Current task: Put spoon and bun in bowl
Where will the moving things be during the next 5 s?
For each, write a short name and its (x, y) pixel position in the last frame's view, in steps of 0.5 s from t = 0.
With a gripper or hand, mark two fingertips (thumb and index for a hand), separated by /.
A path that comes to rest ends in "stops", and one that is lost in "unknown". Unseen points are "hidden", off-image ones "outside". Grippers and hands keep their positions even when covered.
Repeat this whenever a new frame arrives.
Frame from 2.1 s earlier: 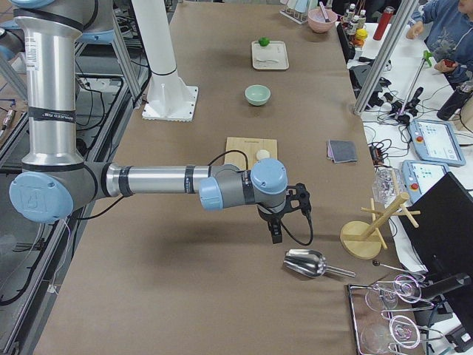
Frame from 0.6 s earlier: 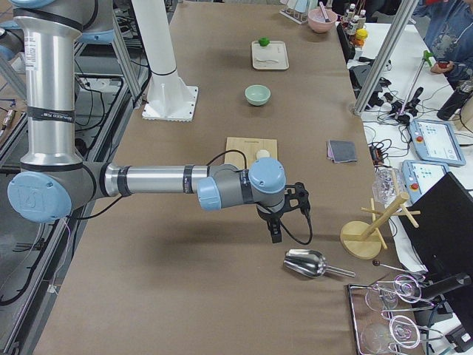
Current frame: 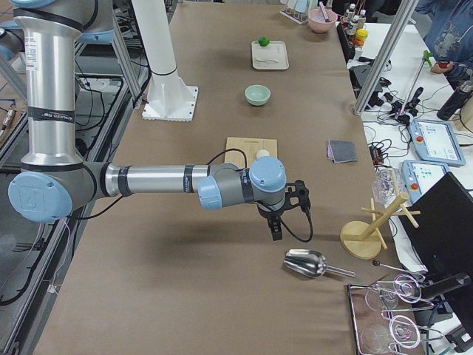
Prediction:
white spoon: (267, 61) (267, 61) (267, 61) (267, 61) (267, 61) (267, 61) (267, 62) (269, 65) (270, 69) (268, 78) (265, 86)
red bottle: hidden hidden hidden hidden hidden hidden (418, 24) (421, 28) (423, 32) stops
left gripper: (278, 240)/(276, 234) (278, 232)/(276, 227) (276, 211)/(275, 206) (274, 188)/(273, 184) (272, 174)/(272, 170) (271, 166)/(270, 162) (269, 160)/(269, 156) (269, 157)/(268, 153) (268, 154)/(267, 149) (268, 155)/(268, 151) (268, 158)/(267, 153)
right gripper: outside outside outside (275, 33)/(275, 30) (274, 41)/(274, 38) (271, 54)/(271, 51) (270, 64)/(270, 60) (272, 68)/(272, 64) (273, 71)/(273, 68) (272, 80)/(272, 77) (270, 87)/(270, 84)
hand on the left: outside outside outside outside outside outside (426, 12)/(420, 14) (426, 18)/(420, 23) (426, 23)/(420, 33) stops
hand on the right: (439, 64)/(432, 70) (439, 64)/(432, 70) (439, 64)/(431, 70) (438, 64)/(431, 70) (438, 64)/(431, 70) (438, 64)/(431, 70) (438, 58)/(431, 64) (436, 41)/(430, 48) (434, 25)/(430, 31) (435, 21)/(431, 28) (439, 21)/(434, 27)

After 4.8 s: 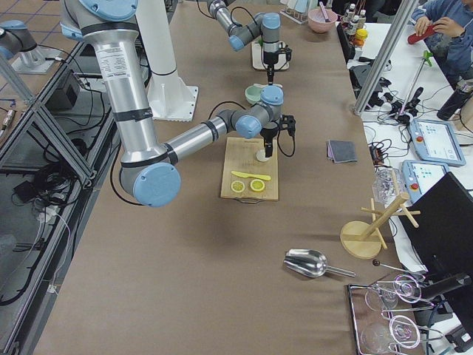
white bun: (263, 155) (263, 155) (262, 149) (260, 129) (257, 109) (255, 93) stops
white spoon: (265, 85) (265, 88) (265, 91) (264, 92) stops
left gripper: (269, 157)/(268, 152) (267, 159)/(266, 154) (265, 154)/(264, 148) (263, 133)/(261, 128) (260, 112)/(259, 107) (258, 95)/(257, 90) (256, 92)/(255, 88) (259, 102)/(258, 98) (271, 135)/(270, 131) (286, 178)/(285, 173) (295, 211)/(294, 206)
right gripper: (271, 86)/(271, 83) (270, 88)/(270, 85) (271, 85)/(271, 82) (274, 69)/(274, 67) (277, 54)/(277, 51) (280, 39)/(280, 37) (281, 33)/(281, 30) (285, 27)/(285, 24) outside outside outside
hand on the left: (427, 24)/(421, 34) outside outside outside outside (369, 11)/(365, 11) (419, 32)/(413, 35) (429, 39)/(423, 42) stops
hand on the right: (437, 21)/(433, 27) (442, 20)/(437, 26) (445, 22)/(439, 28) (443, 33)/(437, 39) (441, 44)/(436, 51) (440, 53)/(435, 60) (440, 53)/(435, 60) (445, 66)/(442, 73) outside outside outside

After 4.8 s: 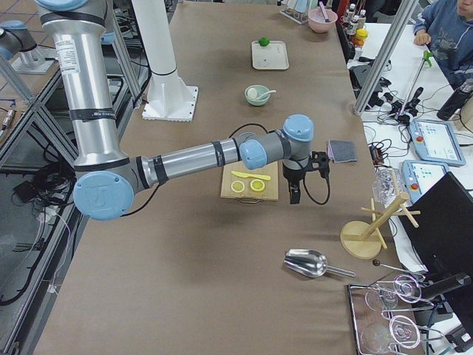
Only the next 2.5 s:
left gripper: (295, 204)/(294, 199) (294, 222)/(293, 217) (293, 240)/(292, 234) (292, 254)/(291, 249) stops

